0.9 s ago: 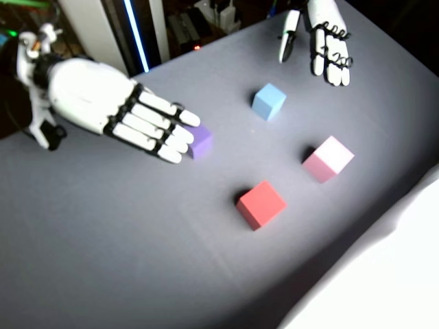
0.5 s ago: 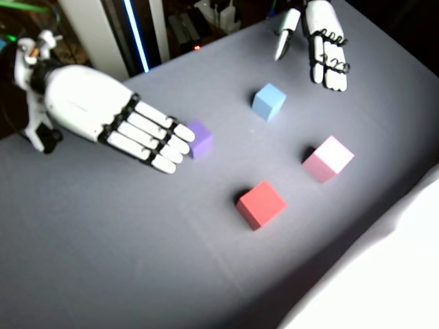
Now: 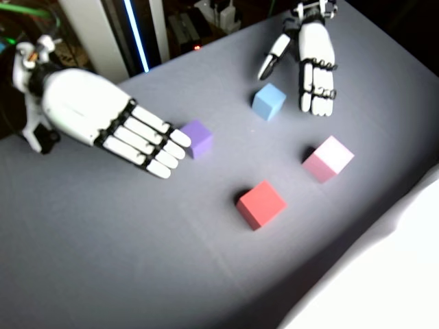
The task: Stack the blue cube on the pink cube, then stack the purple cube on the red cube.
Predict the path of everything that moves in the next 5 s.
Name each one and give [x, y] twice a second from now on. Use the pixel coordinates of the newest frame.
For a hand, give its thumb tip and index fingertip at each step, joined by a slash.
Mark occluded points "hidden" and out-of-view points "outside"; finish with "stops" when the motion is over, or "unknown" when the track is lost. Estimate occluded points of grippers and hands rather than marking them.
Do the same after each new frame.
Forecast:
light blue cube: [269, 102] [273, 103] [282, 101] [307, 106] [340, 123] [344, 134] [343, 144] stops
left robot hand: [146, 120]/[189, 143] [147, 121]/[186, 147] [147, 122]/[184, 149] [147, 123]/[185, 148] [147, 125]/[185, 150] [148, 125]/[187, 149] [148, 125]/[187, 149] [150, 122]/[191, 141] [153, 118]/[196, 132] [162, 122]/[204, 132] [173, 128]/[214, 135]
right robot hand: [260, 78]/[305, 110] [263, 88]/[289, 118] [271, 92]/[288, 120] [293, 95]/[313, 127] [323, 112]/[348, 146] [325, 131]/[351, 157] [322, 137]/[369, 171] [313, 111]/[372, 136] [303, 77]/[371, 88] [301, 66]/[367, 72] [300, 60]/[363, 65]

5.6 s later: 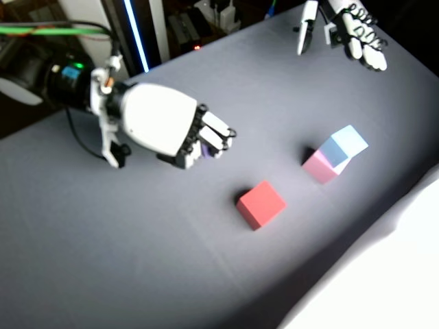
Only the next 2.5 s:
purple cube: [198, 141] hidden hidden hidden hidden [268, 204]
left robot hand: [185, 135]/[225, 139] [233, 160]/[274, 166] [256, 181]/[297, 188] [249, 183]/[294, 190] [239, 159]/[294, 159] [232, 139]/[295, 134]
right robot hand: [300, 53]/[357, 57] [293, 61]/[347, 69] [284, 63]/[334, 75] [283, 60]/[335, 73] [284, 57]/[336, 68] [285, 55]/[338, 64]

